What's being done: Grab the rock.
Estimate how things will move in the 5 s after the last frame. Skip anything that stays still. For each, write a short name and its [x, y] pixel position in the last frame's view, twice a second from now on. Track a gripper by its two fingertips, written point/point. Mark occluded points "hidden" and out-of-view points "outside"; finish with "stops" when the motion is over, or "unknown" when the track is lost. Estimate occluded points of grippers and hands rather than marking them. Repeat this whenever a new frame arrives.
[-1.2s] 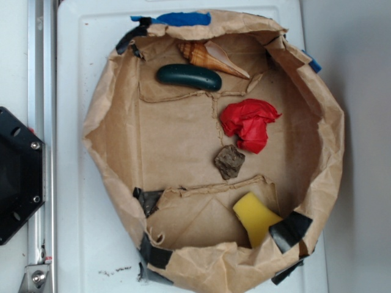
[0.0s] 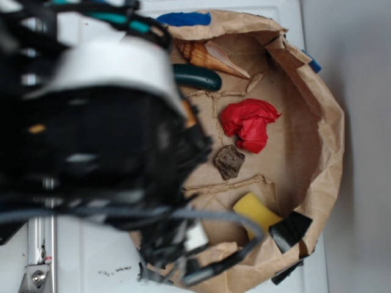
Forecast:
yellow sponge: [258, 220] [258, 220] [258, 220] [258, 220] [258, 220] [258, 220] [258, 220] [259, 219] [259, 221] [254, 227] [254, 228]
robot's right gripper: [153, 127]/[186, 206] [184, 120]/[219, 191] [200, 114]/[234, 180] [237, 109]/[266, 161] [235, 103]/[262, 152] [222, 108]/[249, 157] [216, 126]/[250, 173] [228, 128]/[259, 174] [229, 133]/[257, 170] [229, 138]/[251, 169] [220, 141]/[239, 177]

